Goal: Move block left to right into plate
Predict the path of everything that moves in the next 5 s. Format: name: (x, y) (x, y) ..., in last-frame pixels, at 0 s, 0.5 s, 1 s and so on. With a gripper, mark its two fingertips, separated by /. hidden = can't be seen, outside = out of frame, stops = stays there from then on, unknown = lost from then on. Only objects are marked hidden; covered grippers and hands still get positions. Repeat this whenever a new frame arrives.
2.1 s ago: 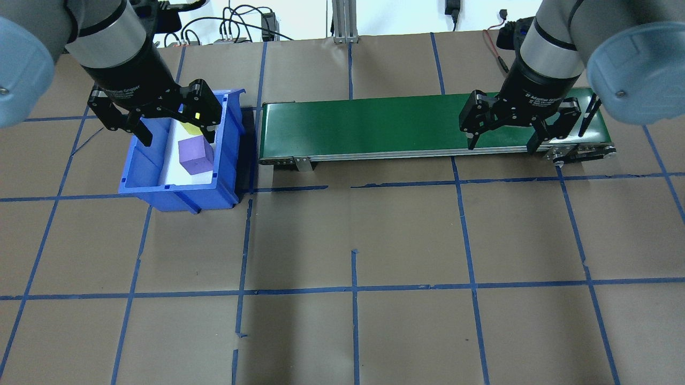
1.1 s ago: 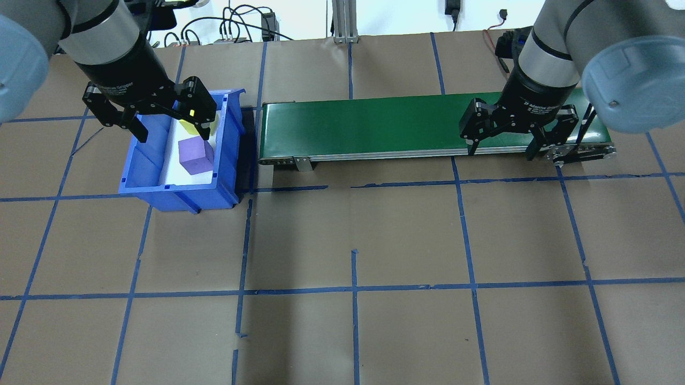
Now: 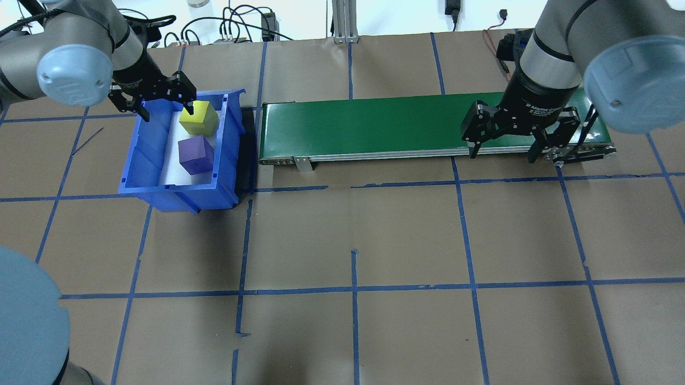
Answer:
yellow block: (199, 119) (199, 119) (199, 119) (199, 118) (194, 112) (190, 87) (236, 94) (280, 114) (295, 123) (310, 122) (323, 121)
left gripper: (146, 120)/(192, 113) (160, 116)/(201, 113) (177, 117)/(214, 117) (180, 117)/(215, 118) (177, 110)/(211, 112) (171, 83)/(208, 86) (216, 92)/(253, 93) (262, 112)/(296, 113) (270, 115)/(307, 116) (242, 102)/(287, 102) (194, 99)/(240, 97)

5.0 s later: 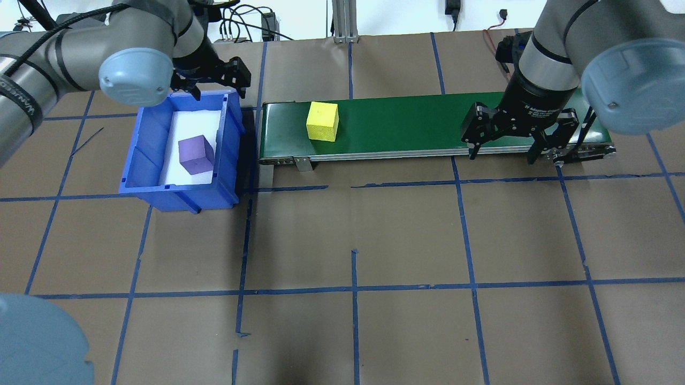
yellow block: (322, 121) (336, 121) (351, 120) (364, 120) (378, 119) (392, 119) (407, 118) (421, 118) (439, 115) (481, 103) (590, 108)
purple block: (196, 155) (196, 155) (196, 155) (196, 155) (196, 155) (196, 155) (196, 152) (184, 127) (190, 110) (236, 103) (278, 112)
left gripper: (197, 98)/(243, 96) (158, 115)/(202, 115) (159, 124)/(196, 139) (171, 128)/(194, 154) (184, 137)/(194, 169) (193, 140)/(197, 173) (194, 140)/(197, 169) (178, 118)/(192, 143) (175, 105)/(205, 119) (218, 99)/(253, 106) (260, 111)/(295, 113)
right gripper: (472, 158)/(531, 163) (471, 156)/(529, 160) (464, 142)/(519, 148) (442, 128)/(489, 134) (424, 123)/(467, 132) (415, 109)/(456, 122) (410, 108)/(449, 122) (408, 110)/(445, 124) (421, 114)/(456, 120) (465, 108)/(500, 101) (579, 117)/(605, 100)

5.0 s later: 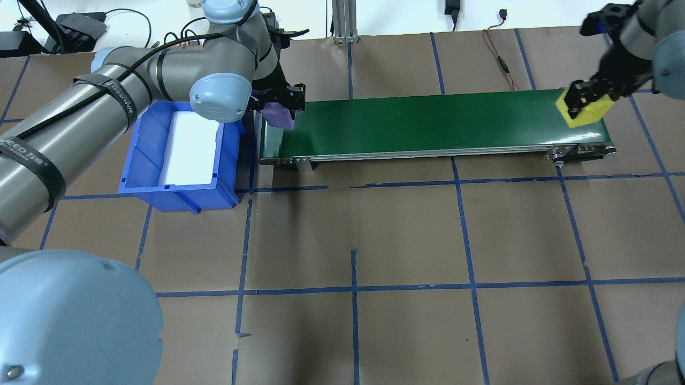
yellow block: (583, 106) (681, 136) hidden hidden hidden hidden hidden hidden hidden hidden hidden
purple block: (277, 111) (285, 123) (297, 126) (310, 124) (324, 123) (338, 123) (352, 122) (367, 121) (381, 121) (395, 120) (410, 119)
left gripper: (260, 110)/(294, 112) (264, 121)/(299, 124) (259, 119)/(303, 121) (225, 116)/(278, 118) (192, 122)/(251, 123) (172, 123)/(233, 121) (141, 114)/(204, 112) (137, 123)/(200, 120) (138, 129)/(200, 125) stops
right gripper: (572, 115)/(599, 98) (679, 145)/(684, 124) outside outside outside outside outside outside outside (630, 152)/(679, 151) (563, 119)/(608, 124)

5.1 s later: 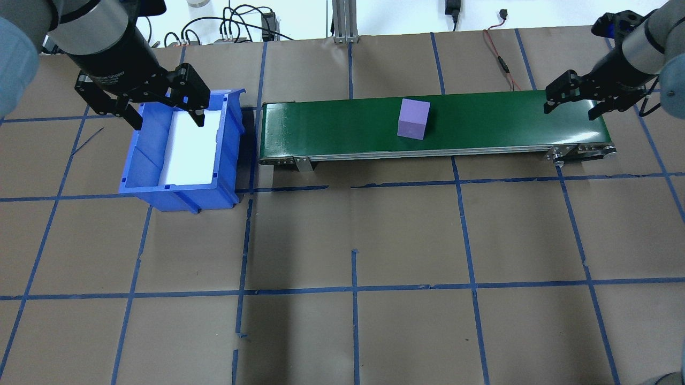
purple block: (413, 119) (428, 119) (442, 118) (457, 117) (473, 115) (485, 115) (501, 110) (556, 108) (628, 115) hidden hidden
right gripper: (546, 111)/(591, 118) (504, 100)/(546, 113) (477, 99)/(517, 115) (469, 103)/(508, 120) (466, 104)/(505, 121) (466, 106)/(503, 121) (484, 110)/(519, 113) (539, 113)/(574, 104) (611, 123)/(645, 108) outside outside

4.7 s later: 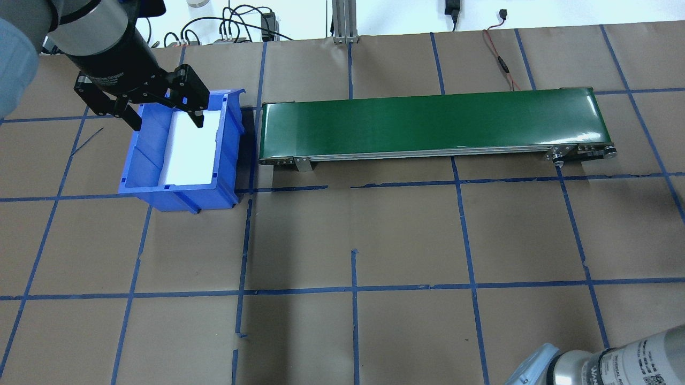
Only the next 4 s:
right gripper: outside outside outside outside (632, 114)/(684, 103) (565, 114)/(623, 107) (468, 122)/(529, 122) (437, 130)/(497, 132) (463, 127)/(523, 129)

